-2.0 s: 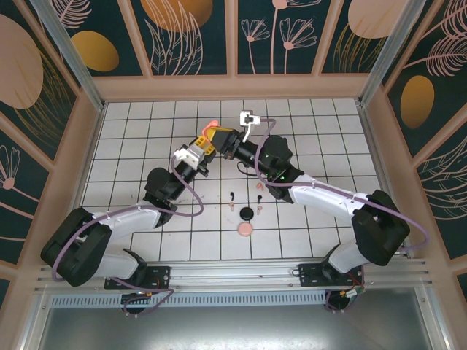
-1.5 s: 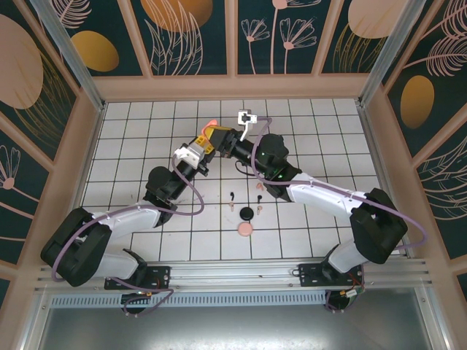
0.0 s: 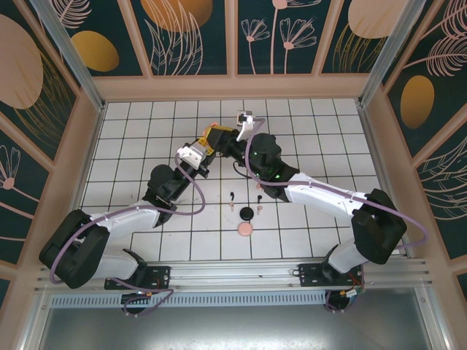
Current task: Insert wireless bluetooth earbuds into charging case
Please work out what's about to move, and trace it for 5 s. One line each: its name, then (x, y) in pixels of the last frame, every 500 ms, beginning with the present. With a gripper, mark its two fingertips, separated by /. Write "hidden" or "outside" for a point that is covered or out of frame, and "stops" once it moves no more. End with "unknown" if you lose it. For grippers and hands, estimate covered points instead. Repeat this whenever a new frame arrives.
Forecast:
coral pink rectangular charging case: (212, 131) (208, 132) (204, 133) (202, 135) (202, 136) (202, 136) (204, 136) (204, 136) (204, 136) (206, 136) (215, 136)
coral pink earbud: hidden hidden (203, 138) (200, 140) (200, 140) (201, 140) (202, 141) (202, 141) (202, 141) (204, 140) (213, 141)
robot's left gripper: (211, 139)/(215, 142) (209, 137)/(213, 140) (203, 140)/(207, 143) (200, 141)/(205, 144) (201, 142)/(205, 144) (201, 142)/(206, 145) (202, 142)/(206, 145) (202, 142)/(206, 145) (202, 142)/(206, 145) (204, 142)/(208, 145) (213, 142)/(217, 145)
robot's right gripper: (208, 127)/(215, 127) (217, 124)/(228, 123) (254, 140)/(268, 143) (254, 179)/(266, 174) (253, 184)/(263, 178) (253, 185)/(262, 180) (253, 186)/(261, 181) (254, 185)/(260, 182) (255, 181)/(260, 179) (252, 142)/(257, 140) (251, 106)/(257, 103)

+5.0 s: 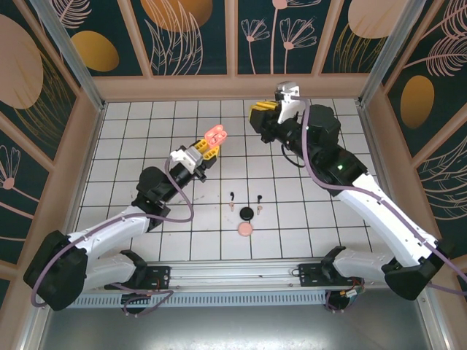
coral pink rectangular charging case: (215, 136) (218, 136) (218, 135) (218, 135) (218, 135) (218, 135) (218, 136) (218, 136) (218, 135) (221, 138) (225, 144)
coral pink earbud: (213, 141) (215, 140) (215, 140) (215, 139) (215, 139) (215, 140) (215, 140) (215, 140) (215, 139) (219, 143) (223, 147)
coral pink earbud: hidden hidden hidden hidden (220, 130) (220, 132) (221, 134) (222, 135) (223, 135) (226, 138) (230, 144)
robot's left gripper: (214, 142)/(217, 145) (216, 141)/(219, 145) (216, 141)/(220, 144) (216, 140)/(219, 144) (216, 141)/(220, 145) (217, 142)/(220, 146) (216, 142)/(220, 146) (216, 142)/(220, 145) (216, 141)/(220, 144) (218, 142)/(221, 146) (223, 148)/(226, 152)
robot's right gripper: (251, 106)/(256, 103) (234, 114)/(239, 111) (223, 121)/(228, 118) (221, 123)/(226, 120) (221, 126)/(226, 123) (221, 133)/(226, 129) (219, 134)/(226, 129) (222, 136)/(233, 128) (220, 142)/(236, 130) (231, 97)/(246, 90) (222, 106)/(223, 106)

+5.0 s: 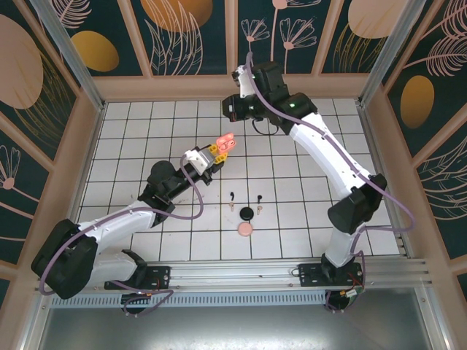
coral pink rectangular charging case: (225, 144) (229, 150) (232, 151) (236, 148) (240, 151) (238, 154) stops
robot's left gripper: (223, 148)/(226, 152) (226, 152)/(228, 155) (226, 149)/(229, 152) (235, 151)/(238, 153) (240, 156)/(242, 156) (235, 155)/(238, 155) (223, 151)/(230, 150) (200, 138)/(210, 135) (181, 132)/(199, 131) (166, 149)/(184, 143) (161, 150)/(180, 143)
robot's right gripper: (222, 106)/(223, 105) (224, 132)/(224, 132) (250, 143)/(252, 142) (262, 157)/(270, 158) (264, 158)/(273, 161) (262, 159)/(272, 161) (258, 157)/(271, 160) (249, 174)/(264, 175) (239, 210)/(258, 208) (240, 216)/(259, 216) (236, 209)/(253, 202)

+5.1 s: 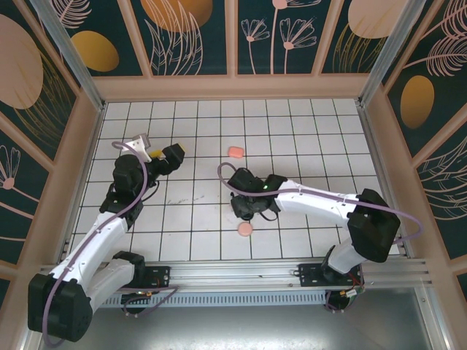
black round charging case: (247, 214) (247, 214) (247, 214) (247, 214) (247, 214) (247, 213) (226, 170) (223, 151) (216, 137) (211, 136) (210, 136)
robot's left gripper: (161, 151)/(179, 144) (157, 150)/(176, 142) (160, 149)/(178, 142) (161, 148)/(179, 141) (161, 147)/(179, 140) (161, 147)/(179, 140) (166, 149)/(184, 143) (190, 152)/(201, 149) (204, 149)/(207, 146) (211, 147)/(214, 145) (208, 144)/(211, 142)
robot's right gripper: (238, 207)/(254, 199) (239, 211)/(252, 202) (239, 214)/(251, 205) (239, 216)/(250, 207) (239, 215)/(250, 206) (239, 215)/(248, 208) (220, 168)/(231, 164) (220, 138)/(230, 141) (213, 130)/(222, 136) (207, 130)/(215, 136) (207, 130)/(216, 136)

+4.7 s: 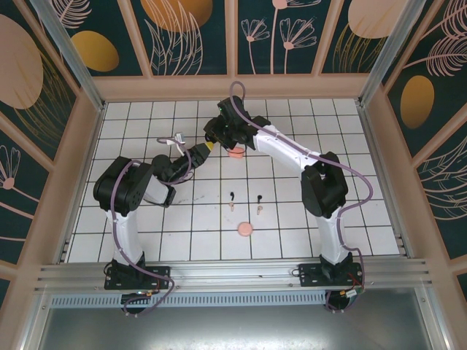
black round charging case: (211, 136) (210, 136) (209, 136) (209, 136) (215, 137) (223, 138) (228, 141) (229, 141) stops
robot's left gripper: (209, 145)/(212, 143) (208, 143)/(211, 141) (207, 142)/(209, 140) (208, 142)/(208, 142) (209, 142)/(209, 142) (219, 137)/(220, 137) (225, 140)/(225, 140) (226, 142)/(226, 142) stops
robot's right gripper: (207, 130)/(216, 136) (206, 131)/(215, 138) (205, 134)/(214, 140) (205, 134)/(214, 140) (206, 124)/(220, 135) (240, 132)/(255, 136) (237, 146)/(249, 141) (229, 142)/(241, 137) (235, 139)/(246, 136) (243, 141)/(252, 139) (238, 142)/(244, 140)

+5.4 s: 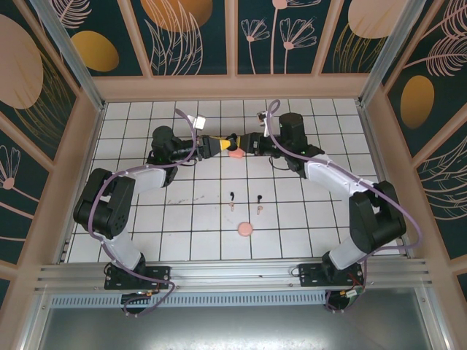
black round charging case: (231, 142) (231, 142) (231, 141) (231, 140) (231, 134) (238, 131) (234, 144) (231, 150) (229, 151) stops
robot's left gripper: (229, 142)/(229, 142) (229, 142)/(229, 142) (229, 141)/(229, 141) (229, 140)/(229, 140) (229, 139)/(232, 142) (223, 132)/(230, 141) (224, 145)/(229, 151) (225, 149)/(229, 155) stops
robot's right gripper: (237, 140)/(242, 139) (236, 141)/(241, 140) (236, 142)/(240, 141) (236, 140)/(236, 140) (238, 135)/(238, 135) (245, 130)/(245, 130) (244, 142)/(244, 142) (238, 146)/(238, 146) (234, 148)/(235, 148) stops

